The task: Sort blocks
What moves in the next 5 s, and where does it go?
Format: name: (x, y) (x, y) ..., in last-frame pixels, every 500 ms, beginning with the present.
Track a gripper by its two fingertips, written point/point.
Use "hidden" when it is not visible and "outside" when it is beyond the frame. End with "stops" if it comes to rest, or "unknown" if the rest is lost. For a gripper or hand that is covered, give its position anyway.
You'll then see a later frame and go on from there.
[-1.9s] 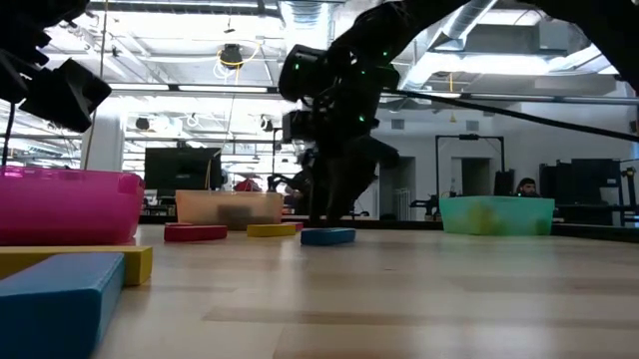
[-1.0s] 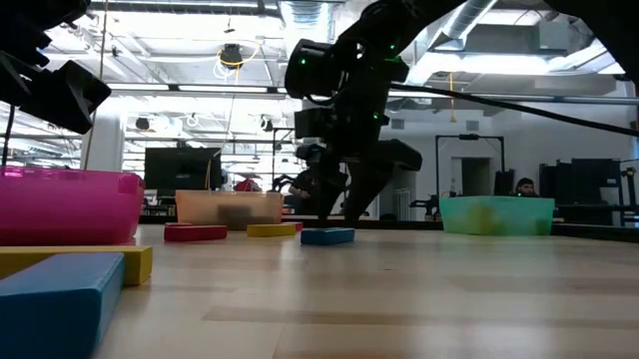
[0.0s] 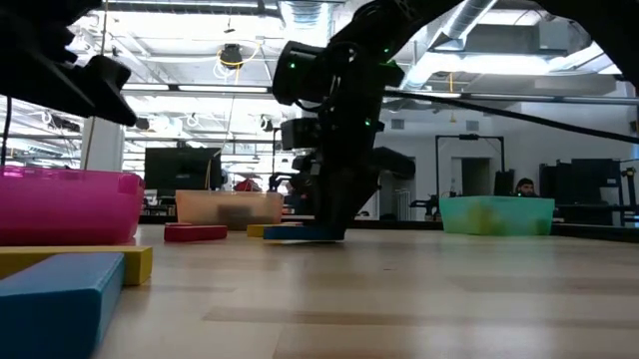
blue block: (303, 232) (277, 191) (251, 149) (226, 108) (227, 128) (229, 148) (228, 168) (224, 187) (219, 207) (218, 215) (218, 215)
robot's left gripper: (132, 120)/(92, 111) (187, 79)/(163, 97) (208, 95)/(185, 116) (228, 104)/(219, 114) (229, 103)/(224, 109) (241, 130)/(239, 135) (227, 167)/(227, 169) (226, 164)/(228, 167) (233, 136)/(233, 132) (186, 127)/(172, 113) (151, 127)/(124, 113)
robot's right gripper: (334, 240)/(325, 237) (280, 161)/(275, 166) (255, 122)/(249, 131) (252, 120)/(247, 129) (254, 121)/(248, 131) (309, 166)/(308, 174) (314, 164)/(311, 173) (295, 158)/(292, 166) (257, 147)/(251, 151) (257, 177)/(251, 178) (272, 188)/(267, 186)

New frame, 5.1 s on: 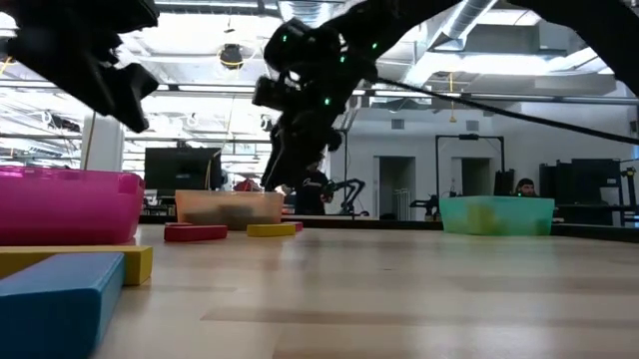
red block: (196, 232) (196, 232) (196, 232) (197, 233) (202, 233) (202, 205) (200, 114) (195, 30) (192, 19) (189, 17) (143, 78)
robot's left gripper: (144, 129)/(114, 115) (111, 154)/(65, 142) (112, 150)/(67, 136) (90, 141)/(33, 120) (87, 138)/(30, 116) (101, 136)/(46, 121) (168, 65)/(129, 68) (194, 20)/(167, 35) outside/(183, 6) outside (145, 78)/(138, 83)
robot's right gripper: (268, 190)/(264, 187) (246, 208)/(242, 205) (214, 198)/(211, 194) (202, 221)/(200, 214) (211, 243)/(211, 239) (222, 241)/(220, 240) (211, 105)/(207, 118) (204, 20)/(199, 40) (195, 5)/(191, 26) (199, 14)/(196, 36) (237, 61)/(233, 94)

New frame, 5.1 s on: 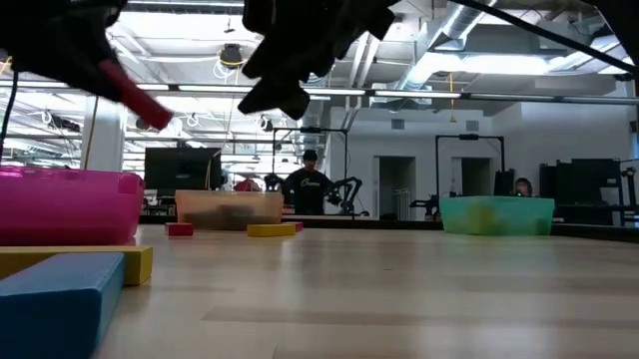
red block: (132, 94) (52, 148) hidden hidden hidden hidden hidden hidden hidden hidden hidden
blue block: (55, 302) (55, 302) (55, 302) (55, 302) (55, 302) (55, 302) (62, 303) (78, 304) (241, 291) (292, 287) (293, 287)
robot's left gripper: (135, 89)/(128, 94) (50, 143)/(40, 145) (44, 145)/(18, 151) (67, 101)/(35, 100) (15, 0)/outside outside outside outside outside outside outside
robot's right gripper: (244, 64)/(240, 101) (271, 8)/(244, 66) outside outside outside/(25, 65) outside outside outside (235, 225)/(211, 259) (127, 107)/(141, 150) (77, 222)/(110, 228)

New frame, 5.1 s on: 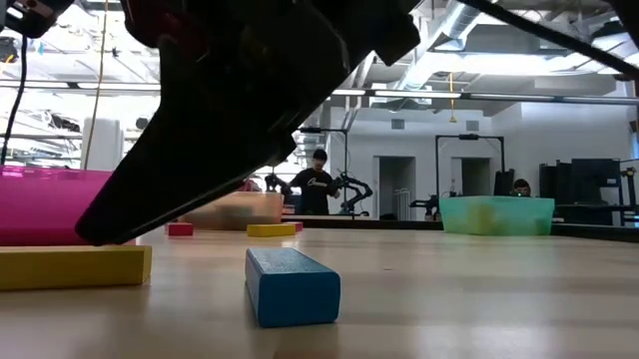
yellow block: (62, 267) (62, 267) (112, 259) (276, 185) (382, 121) (434, 135) (477, 168) (499, 191) (498, 208) (497, 215) (497, 215)
robot's left gripper: outside outside outside (20, 19)/outside (75, 86)/(13, 79) (79, 94)/(14, 83) (81, 86)/(15, 71) (105, 76)/(49, 59) (105, 73)/(50, 54) (108, 56)/(51, 31) (174, 83)/(143, 74)
robot's right gripper: (70, 220)/(105, 228) (68, 304)/(109, 283) (148, 275)/(156, 267) (322, 183)/(318, 181) (399, 112)/(400, 110) (449, 119)/(453, 117) (491, 163)/(498, 161) (502, 191)/(511, 189) (502, 197)/(513, 196) (492, 197)/(512, 195) (466, 170)/(486, 173)

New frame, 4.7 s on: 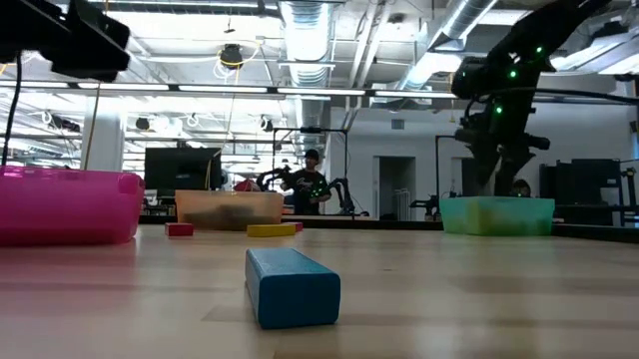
pink plastic bin: (60, 206) (60, 206) (60, 206) (60, 206) (60, 206) (58, 206) (47, 206) (38, 205) stops
robot's left gripper: (119, 56)/(63, 36) (209, 107)/(196, 105) (211, 132)/(203, 132) (206, 162)/(195, 169) (173, 181)/(164, 189) (139, 190)/(127, 192) (119, 190)/(100, 185) (145, 150)/(123, 141) (190, 179)/(165, 183) (192, 224)/(158, 228) (180, 233)/(163, 235)
robot's right gripper: (480, 190)/(501, 189) (459, 160)/(479, 165) (453, 149)/(468, 158) (457, 122)/(463, 137) (462, 110)/(465, 126) (461, 102)/(462, 121) (461, 102)/(462, 121) (456, 106)/(459, 123) (458, 104)/(460, 123) (455, 102)/(458, 121) (453, 118)/(454, 133)

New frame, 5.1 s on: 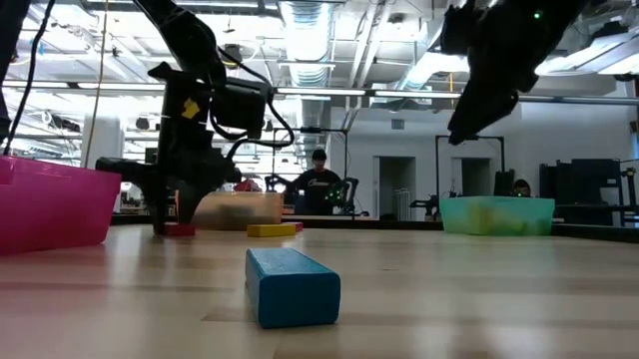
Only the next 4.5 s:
blue block: (293, 287) (293, 287) (293, 287) (293, 287) (293, 287) (293, 287) (311, 285) (373, 281) (432, 281) (453, 280)
red block: (180, 229) (182, 171) (125, 85) (30, 53) (3, 127) hidden hidden hidden hidden hidden
robot's left gripper: (180, 232)/(164, 234) (193, 184)/(177, 185) (128, 92)/(103, 86) (46, 64)/(4, 54) outside (1, 150)/outside (57, 114)/outside (76, 85)/outside stops
robot's right gripper: (450, 127)/(451, 140) (454, 121)/(453, 137) (457, 88)/(450, 113) (438, 28)/(424, 82) (342, 47)/(346, 116) (255, 85)/(297, 145) (251, 185)/(305, 218) (254, 308)/(310, 283) (368, 286)/(378, 256) (365, 195)/(380, 182)

